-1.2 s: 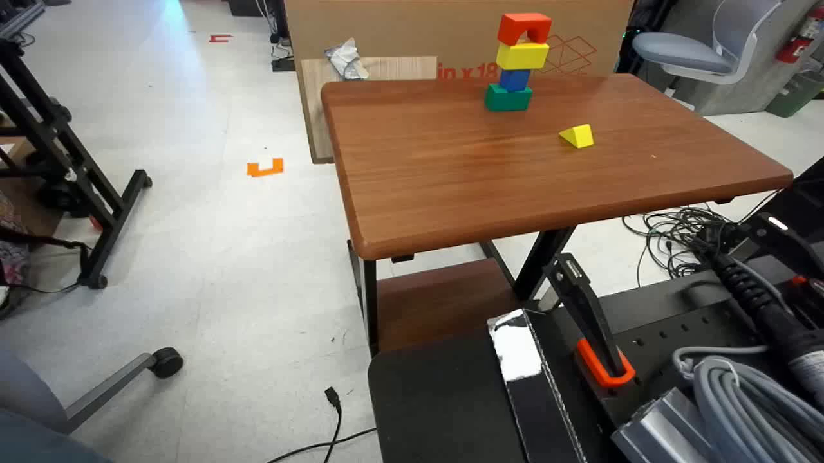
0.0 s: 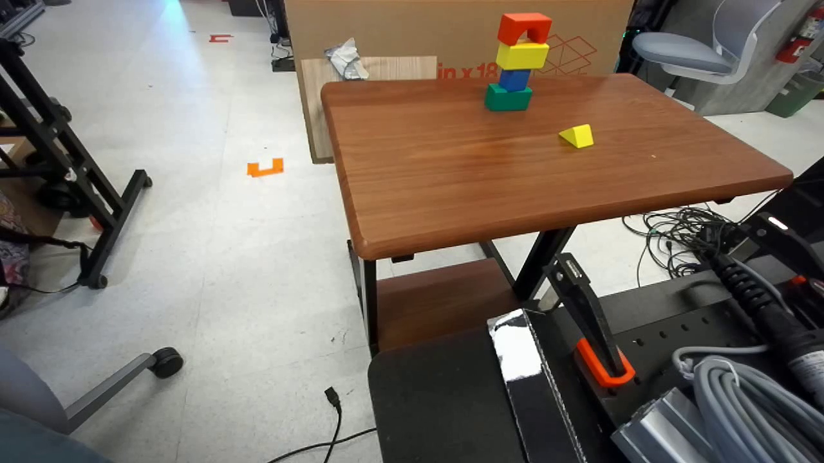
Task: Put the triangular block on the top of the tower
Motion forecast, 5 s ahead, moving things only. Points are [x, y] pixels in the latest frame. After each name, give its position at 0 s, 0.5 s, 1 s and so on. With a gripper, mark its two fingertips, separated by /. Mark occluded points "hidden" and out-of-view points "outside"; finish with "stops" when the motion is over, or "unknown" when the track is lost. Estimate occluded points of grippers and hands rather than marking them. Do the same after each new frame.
yellow triangular block: [578, 136] [578, 136] [578, 136] [578, 136] [578, 136] [578, 136] [578, 136] [576, 135] [585, 122] [622, 69] [644, 9]
gripper: outside outside outside outside [708, 64]/[641, 76] [650, 112]/[597, 126] [619, 127]/[571, 140] [590, 137]/[563, 144] [584, 129]/[566, 132] [630, 76]/[609, 77] outside

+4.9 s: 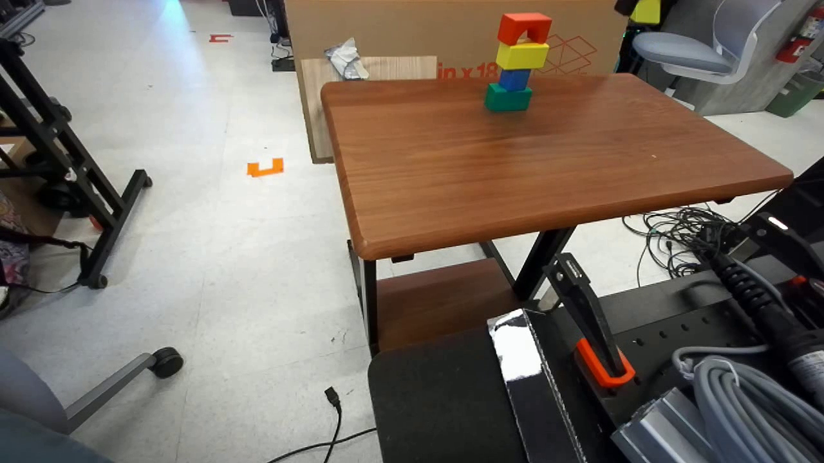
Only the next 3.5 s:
yellow triangular block: [644, 9] hidden hidden hidden [523, 5] stops
gripper: [647, 19]/[623, 18] outside outside outside [530, 9]/[509, 9] [532, 9]/[506, 9] outside outside

